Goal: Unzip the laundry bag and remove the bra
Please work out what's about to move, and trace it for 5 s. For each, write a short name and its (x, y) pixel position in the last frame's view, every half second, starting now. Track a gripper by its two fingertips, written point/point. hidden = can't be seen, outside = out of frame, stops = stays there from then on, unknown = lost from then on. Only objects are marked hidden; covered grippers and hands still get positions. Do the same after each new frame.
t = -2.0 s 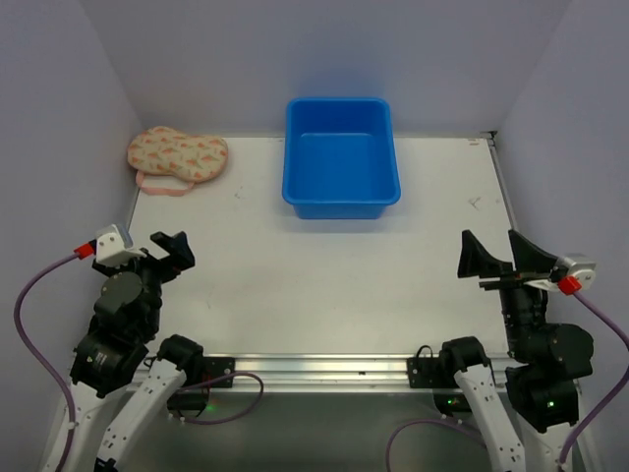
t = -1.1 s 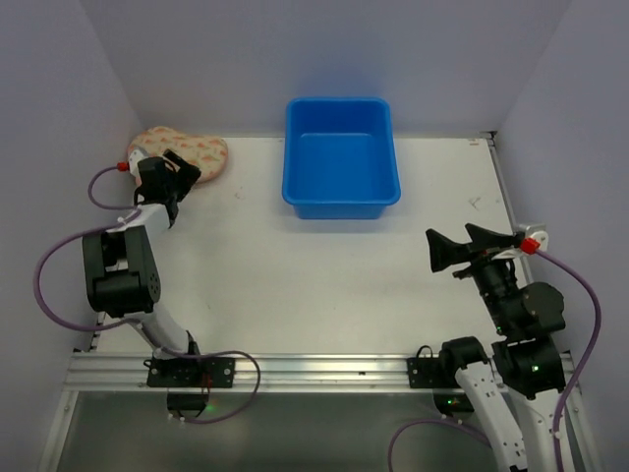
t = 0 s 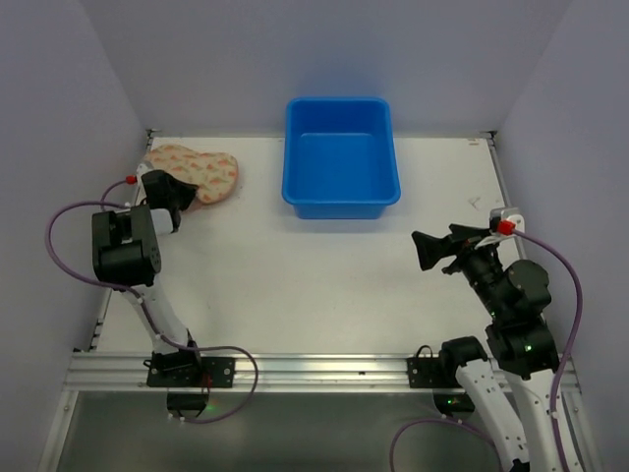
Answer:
floral mesh laundry bag: (193, 174) (228, 222) (254, 258) (252, 262) (287, 284) (303, 301) (298, 308) (282, 306) (283, 305) (283, 302) (282, 299)
robot's left gripper: (196, 186)/(196, 186) (241, 258)/(243, 256) (224, 250)/(251, 238) (203, 248)/(232, 236) (265, 283)/(291, 276) (267, 259)/(296, 254) (277, 265)/(305, 259) (274, 231)/(303, 226) (249, 289)/(278, 282) (279, 259)/(304, 257) (271, 229)/(302, 229)
robot's right gripper: (415, 231)/(449, 223) (407, 238)/(439, 228) (367, 259)/(392, 246) (328, 282)/(351, 274) (332, 279)/(357, 273) (335, 286)/(363, 282) (310, 319)/(331, 307) (326, 290)/(351, 278) (314, 279)/(338, 271) (323, 293)/(339, 287) (328, 303)/(348, 294)

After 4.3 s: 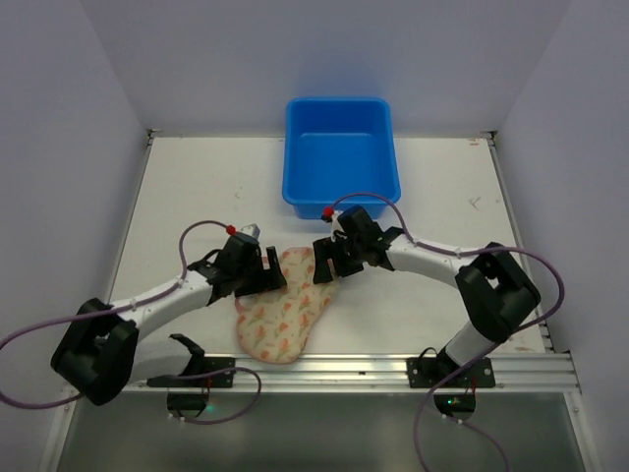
floral mesh laundry bag: (284, 304) (283, 301) (281, 297) (280, 288) (268, 279) (273, 276) (277, 272) (283, 266) (288, 260) stops
robot's left gripper: (258, 288)/(285, 282) (291, 231)/(319, 233) (245, 272)/(275, 265) (244, 287)/(274, 279) (236, 238)/(267, 233) (233, 279)/(259, 264) (261, 301)/(282, 286) (276, 283)/(280, 279) (280, 268)/(281, 266) stops
robot's right gripper: (315, 281)/(334, 274) (327, 309)/(343, 301) (324, 277)/(347, 269) (315, 282)/(335, 277) (304, 306)/(322, 297) (311, 279)/(336, 269) (317, 282)/(344, 272) (318, 292)/(341, 283) (309, 305)/(325, 295) (302, 297)/(316, 288) (302, 290)/(316, 282)

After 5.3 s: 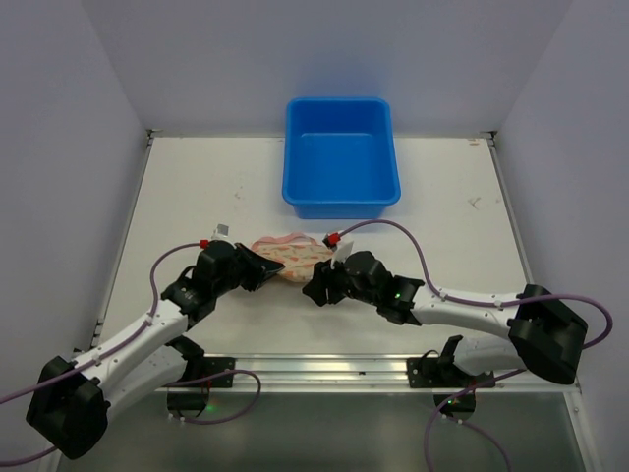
floral mesh laundry bag: (290, 258) (290, 260) (289, 262) (288, 263) (282, 260) (276, 259) (278, 258) (283, 254) (289, 250) (289, 247) (287, 245)
robot's left gripper: (282, 266)/(282, 265) (280, 268)/(281, 267) (279, 270)/(280, 269) (280, 271)/(281, 270) (278, 272)/(279, 270) (256, 281)/(275, 265) (269, 299)/(283, 287) (284, 291)/(285, 291) (295, 266)/(295, 265) stops
robot's right gripper: (303, 289)/(315, 282) (315, 280)/(315, 280) (320, 286)/(324, 283) (310, 296)/(318, 288) (306, 294)/(317, 285) (311, 290)/(324, 280) (314, 293)/(327, 283) (313, 292)/(326, 282) (308, 291)/(319, 282) (303, 294)/(315, 284) (301, 281)/(313, 272)

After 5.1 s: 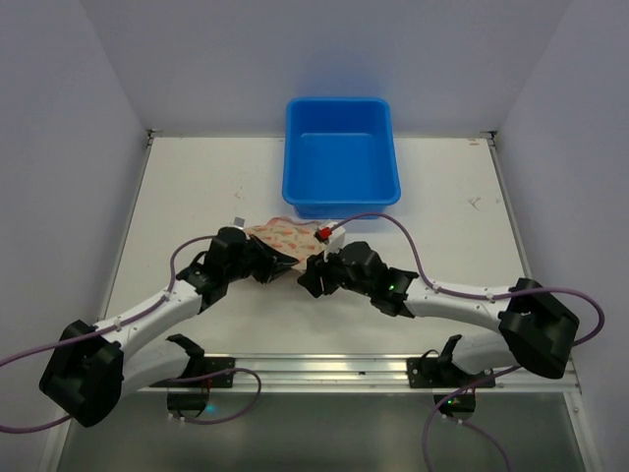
floral mesh laundry bag: (287, 245) (286, 245) (290, 247) (294, 254) (288, 258) (276, 258) (268, 258) (284, 255) (296, 262) (281, 265) (281, 262)
robot's left gripper: (297, 262)/(297, 261) (296, 261)/(297, 261) (296, 263)/(296, 262) (289, 281)/(289, 281) (263, 289)/(285, 272) (250, 295)/(269, 274) (260, 291)/(260, 291) (273, 284)/(273, 284) (268, 274)/(291, 266) (227, 266)/(255, 249) (227, 302)/(252, 281)
robot's right gripper: (298, 280)/(310, 270) (302, 274)/(304, 273) (312, 275)/(312, 275) (341, 278)/(341, 278) (302, 306)/(302, 306) (280, 301)/(280, 301) (290, 300)/(290, 300) (332, 275)/(332, 275) (314, 307)/(314, 307) (277, 308)/(277, 308) (263, 299)/(263, 299)

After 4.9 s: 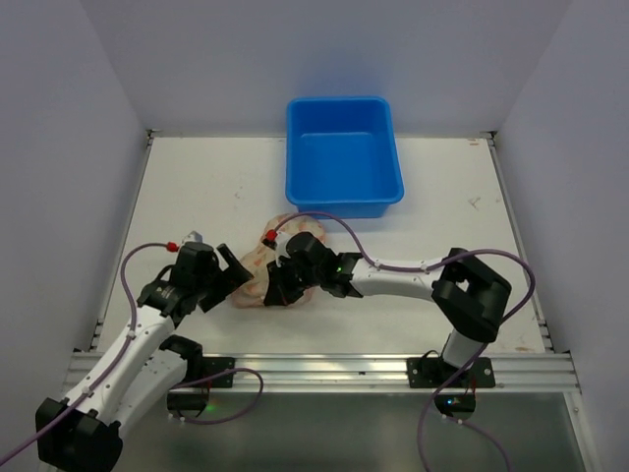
floral mesh laundry bag: (281, 263) (279, 262) (289, 263) (293, 264) (296, 265) (291, 261) (287, 259) (285, 257) (288, 263) (276, 260) (269, 257)
robot's left gripper: (225, 295)/(250, 275) (244, 297)/(253, 287) (255, 286)/(255, 286) (259, 276)/(261, 275) (239, 260)/(265, 244) (258, 285)/(278, 268) (274, 275)/(274, 275) (270, 275)/(270, 275) (267, 275)/(270, 273) (242, 275)/(267, 261) (251, 295)/(252, 294)
robot's right gripper: (266, 301)/(266, 301) (258, 296)/(258, 296) (316, 284)/(316, 284) (332, 286)/(332, 286) (297, 293)/(297, 293) (278, 286)/(278, 286) (281, 290)/(281, 290) (342, 295)/(342, 295) (322, 318)/(322, 318) (275, 307)/(276, 307) (275, 309)/(275, 309)

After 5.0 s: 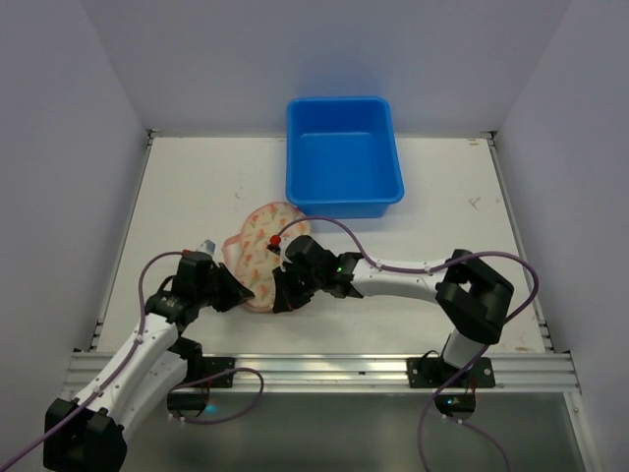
floral mesh laundry bag: (269, 257) (276, 260) (288, 272) (291, 276) (291, 276) (291, 276) (291, 276) (294, 278) (307, 286) (323, 298) (323, 298)
pale green bra: hidden (280, 264) hidden hidden hidden hidden hidden hidden (290, 277) stops
robot's left gripper: (251, 295)/(252, 294) (254, 294)/(254, 294) (249, 300)/(256, 296) (235, 259)/(261, 252) (262, 251)/(273, 250) (265, 250)/(274, 249) (271, 252)/(271, 252) (302, 233)/(302, 233) (385, 272)/(402, 278) (332, 228)/(364, 230) (193, 225)/(224, 211)
robot's right gripper: (275, 309)/(275, 309) (322, 289)/(322, 288) (319, 329)/(325, 326) (323, 304)/(349, 289) (346, 276)/(376, 264) (347, 275)/(377, 264) (347, 276)/(377, 265) (357, 266)/(388, 256) (414, 253)/(442, 248) (378, 259)/(409, 251) (316, 256)/(347, 251)

